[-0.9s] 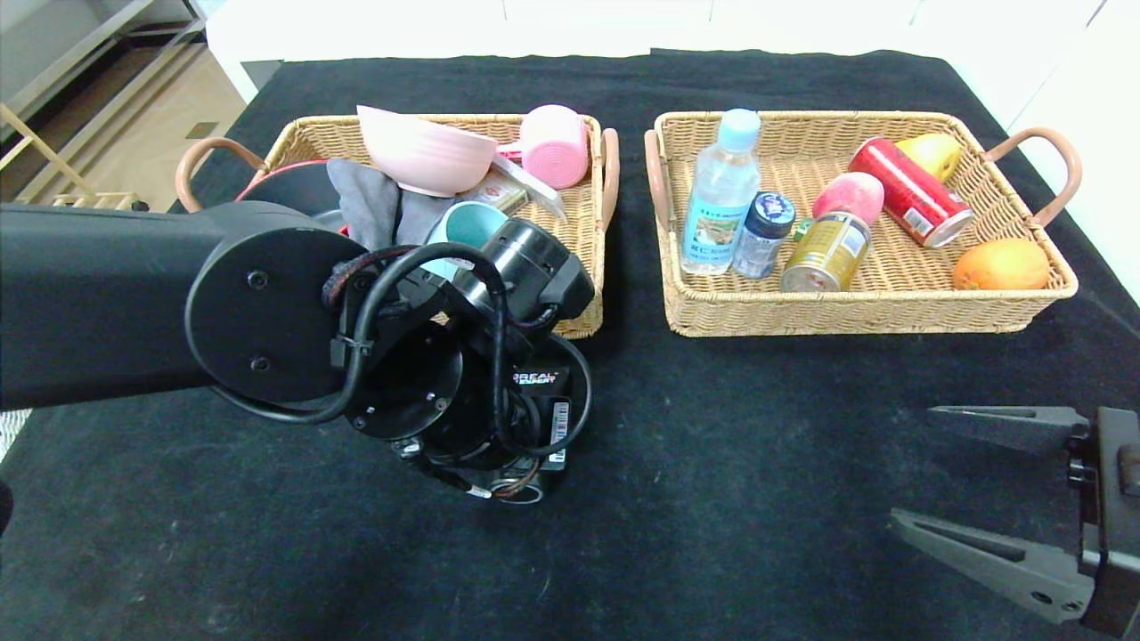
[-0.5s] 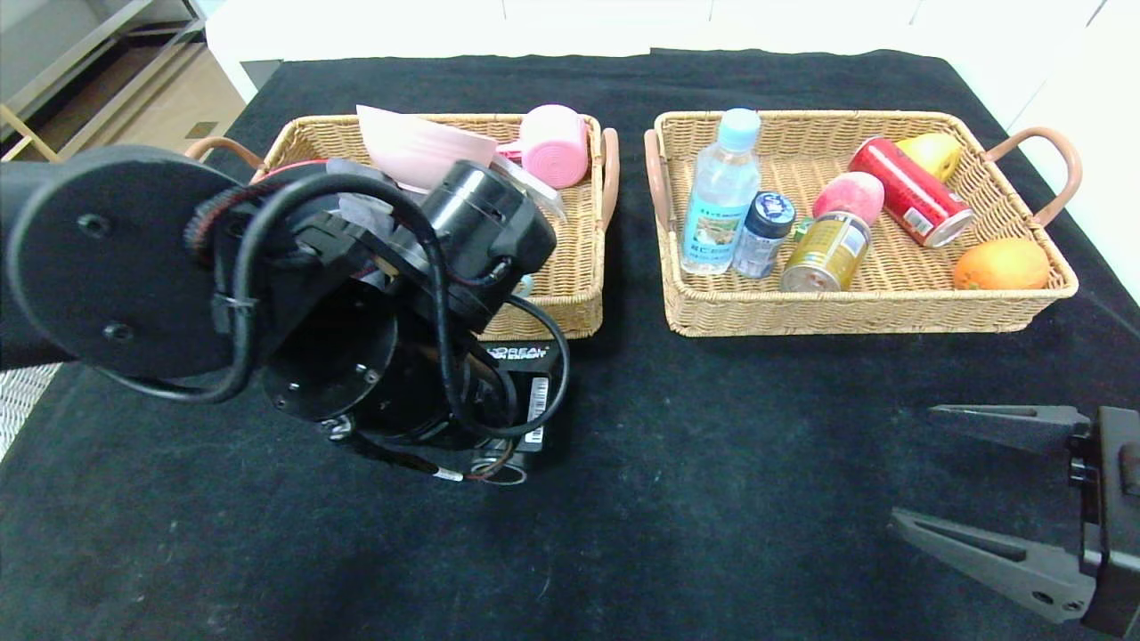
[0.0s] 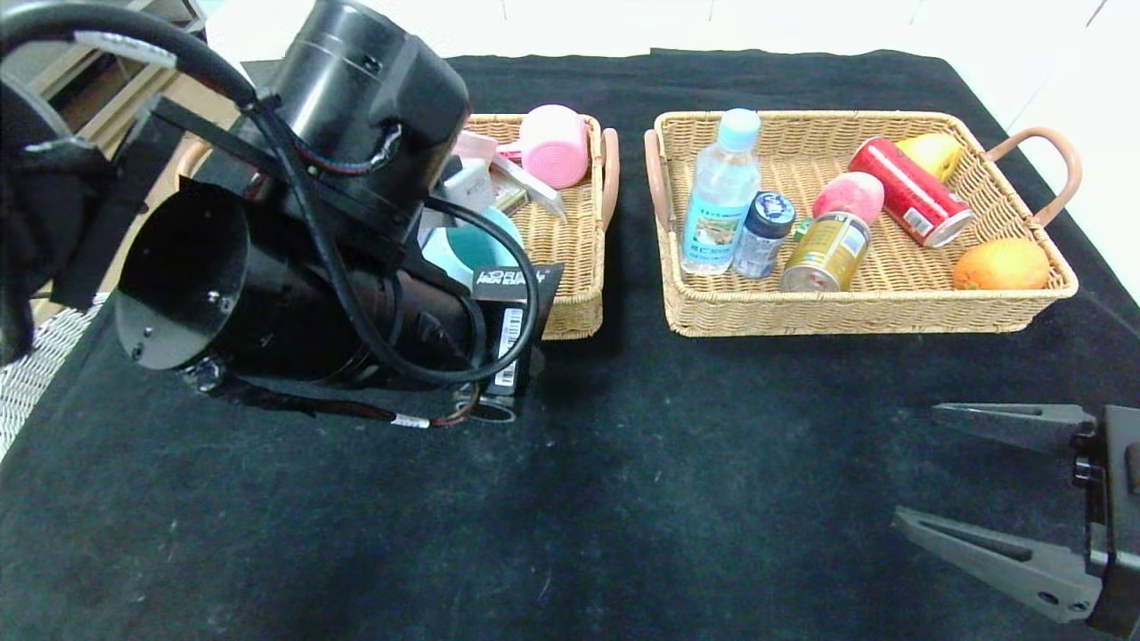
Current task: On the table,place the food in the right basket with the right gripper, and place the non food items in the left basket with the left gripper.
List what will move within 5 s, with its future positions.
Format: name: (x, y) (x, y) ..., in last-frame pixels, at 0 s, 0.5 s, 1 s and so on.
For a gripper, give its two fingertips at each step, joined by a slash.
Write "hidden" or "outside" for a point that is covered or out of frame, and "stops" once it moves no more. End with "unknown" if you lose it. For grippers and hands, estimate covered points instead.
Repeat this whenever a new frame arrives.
black L'Oreal face wash tube: (506, 335) (529, 211) (531, 151) (532, 165) (549, 223) (556, 247) stops
robot's left gripper: (476, 361)/(528, 365) (499, 243)/(552, 249) (510, 193)/(557, 192) (513, 195)/(555, 195) (518, 199)/(566, 201) (504, 202)/(579, 205) (491, 215)/(584, 226) (402, 270)/(512, 297) (201, 361)/(320, 417) outside/(24, 540) outside
robot's right gripper: (906, 513)/(941, 415) (910, 511)/(945, 412) (914, 512)/(948, 412) (919, 513)/(953, 411) (919, 513)/(953, 411) (919, 514)/(952, 412) (918, 518)/(952, 415) (921, 508)/(958, 412) (973, 533)/(1014, 437) outside outside

